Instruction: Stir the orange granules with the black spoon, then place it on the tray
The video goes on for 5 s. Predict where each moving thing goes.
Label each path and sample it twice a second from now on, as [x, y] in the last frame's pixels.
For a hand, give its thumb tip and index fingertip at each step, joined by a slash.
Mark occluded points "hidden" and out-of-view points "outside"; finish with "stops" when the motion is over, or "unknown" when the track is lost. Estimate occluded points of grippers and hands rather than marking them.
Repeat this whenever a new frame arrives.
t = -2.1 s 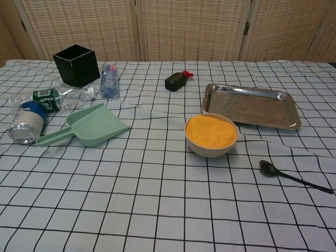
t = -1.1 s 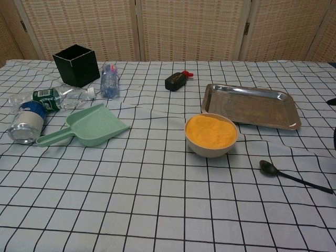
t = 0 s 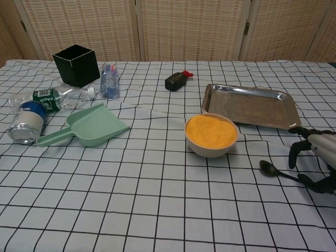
black spoon: [292, 177] [292, 178] [292, 178] [292, 179] [291, 180] [290, 172] [291, 151] [261, 124] [233, 119] [227, 127] [227, 127]
five-fingered robot hand: [298, 175]/[292, 168] [292, 179]/[286, 170] [287, 179]/[282, 172] [286, 182]/[282, 174] [282, 180]/[281, 176] [282, 174]/[282, 170] [283, 152]/[283, 149] [254, 126]/[255, 123] [227, 121]/[227, 117] [227, 120]/[222, 110] [242, 103]/[232, 86]

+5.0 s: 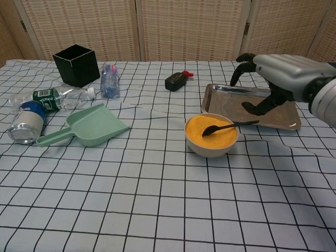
black spoon: [227, 127] [227, 127] [227, 127] [227, 127] [227, 127] [227, 126] [222, 121] [230, 108] [226, 104] [223, 108] [224, 115]
five-fingered robot hand: [242, 103]/[232, 86] [273, 115]/[271, 110] [265, 121]/[263, 117] [258, 123]/[256, 119] [253, 125]/[251, 122] [251, 124]/[251, 121] [248, 121]/[248, 119] [257, 105]/[257, 102] [251, 94]/[250, 92] [245, 98]/[245, 95] [247, 105]/[246, 102]

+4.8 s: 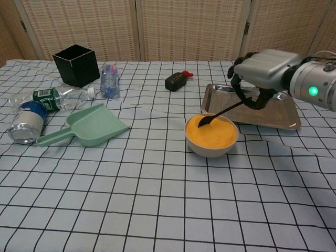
black spoon: [223, 112] [226, 121] [223, 113] [221, 114] [225, 121] [228, 114] [241, 119] [241, 129] [233, 126] [230, 125] [229, 119]
five-fingered robot hand: [245, 102]/[244, 100] [250, 110]/[249, 107] [246, 103]/[245, 101] [244, 105]/[244, 103] [249, 114]/[248, 110] [254, 106]/[252, 103] [268, 109]/[266, 107] [266, 120]/[264, 117] [256, 114]/[254, 112] [251, 114]/[249, 112] [250, 109]/[249, 106]

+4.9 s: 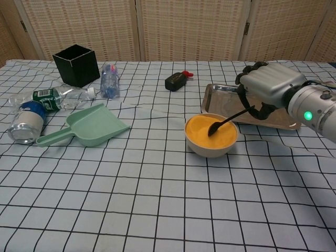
black spoon: [228, 120] [232, 113] [232, 123] [230, 126] [226, 121] [226, 115] [226, 115] [226, 122] [230, 125] [235, 108] [245, 98]
five-fingered robot hand: [249, 110]/[248, 108] [255, 104]/[253, 101] [254, 113]/[252, 111] [250, 116]/[248, 113] [247, 111]/[245, 108] [249, 107]/[247, 104] [248, 108]/[247, 105] [248, 116]/[246, 113] [252, 117]/[250, 114] [259, 103]/[257, 100] [268, 99]/[267, 96]

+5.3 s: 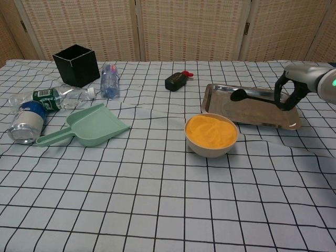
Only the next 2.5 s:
black spoon: [254, 98] [263, 94] [254, 107] [250, 104] stops
five-fingered robot hand: [277, 104]/[277, 101] [288, 97]/[287, 93] [278, 107]/[275, 100] [289, 88]/[280, 55] [300, 72]/[290, 25] outside

